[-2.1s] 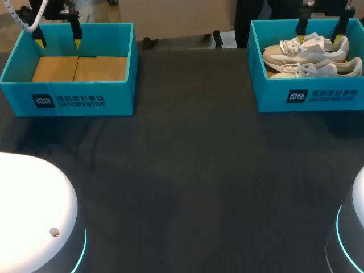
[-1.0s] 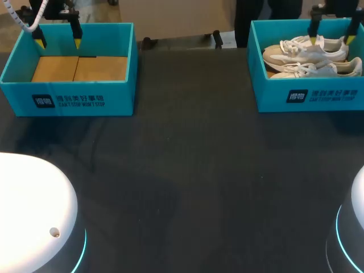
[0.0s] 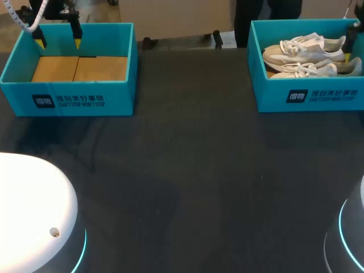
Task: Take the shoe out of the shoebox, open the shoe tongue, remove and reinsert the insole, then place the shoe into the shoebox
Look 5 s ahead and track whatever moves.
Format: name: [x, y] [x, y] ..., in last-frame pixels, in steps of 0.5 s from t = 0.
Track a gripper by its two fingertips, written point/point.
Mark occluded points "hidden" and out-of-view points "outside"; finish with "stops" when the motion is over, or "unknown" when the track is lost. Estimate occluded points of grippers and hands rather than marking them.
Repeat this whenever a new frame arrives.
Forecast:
white sneaker: [315, 76] [315, 76] [315, 76] [315, 76] [315, 76] [315, 76] [314, 76] [313, 74] [314, 68] [320, 60] [323, 43]
robot's right gripper: [347, 60]/outside [345, 65]/outside [344, 68]/outside [345, 71]/outside [343, 73]/outside [350, 75]/[363, 75] [349, 77]/[362, 77] [348, 79]/[359, 79] [351, 74]/[355, 74] [363, 59]/outside outside

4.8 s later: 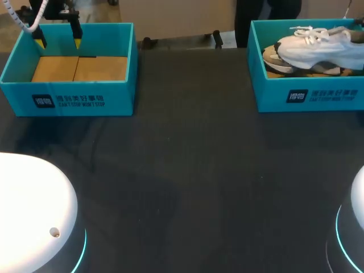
white sneaker: [322, 49] [324, 34] [313, 34] [308, 42] [282, 64] [261, 88] [234, 114] [213, 137] [192, 160] [174, 180] [169, 188]
robot's right gripper: outside outside outside outside [340, 62]/[344, 61] [327, 80]/[331, 79] [295, 106]/[299, 106] [265, 137]/[269, 137] [254, 140]/[257, 140] [230, 162]/[234, 162] [223, 172]/[227, 171]

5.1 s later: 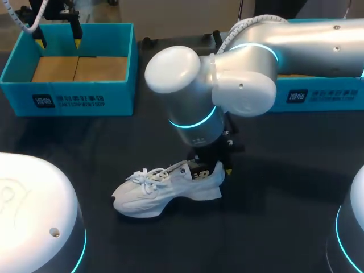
robot's right gripper: [224, 173]/[227, 173] [224, 176]/[228, 176] [222, 177]/[225, 176] [217, 179]/[229, 177] [203, 168]/[235, 169] [206, 157]/[238, 151] [210, 156]/[236, 142] [224, 153]/[245, 139] [249, 155]/[254, 139] [261, 162]/[260, 141] [260, 170]/[258, 147]

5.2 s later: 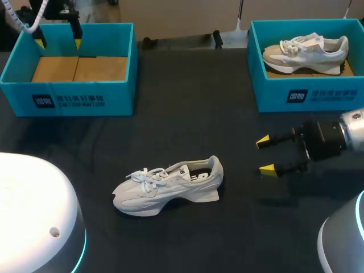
white sneaker: [168, 189] [168, 189] [168, 189] [168, 189] [168, 189] [168, 189] [168, 189] [168, 189] [168, 189] [169, 187] [172, 183]
robot's right gripper: [260, 171]/[258, 148] [256, 175]/[253, 150] [251, 180]/[247, 155] [237, 180]/[233, 156] [234, 185]/[229, 160] [225, 191]/[220, 166] [216, 194]/[212, 169] [211, 193]/[206, 168] [204, 195]/[200, 170] [202, 196]/[197, 171] [200, 192]/[197, 171]

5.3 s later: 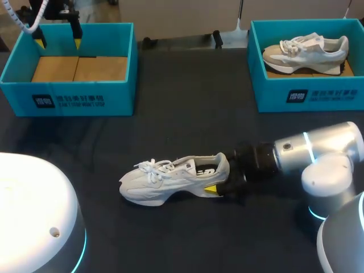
white sneaker: [173, 180] [182, 179] stops
robot's left gripper: [47, 47]/[77, 46] [47, 47]/[77, 46] [47, 47]/[77, 46] [61, 49]/[91, 47] [77, 69]/[108, 67] [78, 70]/[110, 68] [111, 99]/[143, 97] [138, 120]/[170, 118] [145, 124]/[177, 122] [164, 132]/[197, 131] [167, 144]/[200, 145]
robot's right gripper: [205, 189]/[204, 168] [213, 189]/[213, 167] stops

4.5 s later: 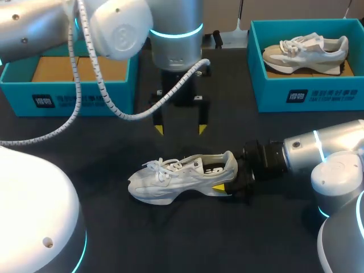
robot's left gripper: [164, 132]/[197, 131] [167, 144]/[200, 145] [173, 156]/[205, 159] [173, 162]/[204, 168] [171, 165]/[198, 172] [175, 161]/[191, 164] [175, 159]/[179, 160] [160, 165]/[162, 165] [149, 172]/[150, 172] [144, 178]/[152, 176] [142, 163]/[156, 160]

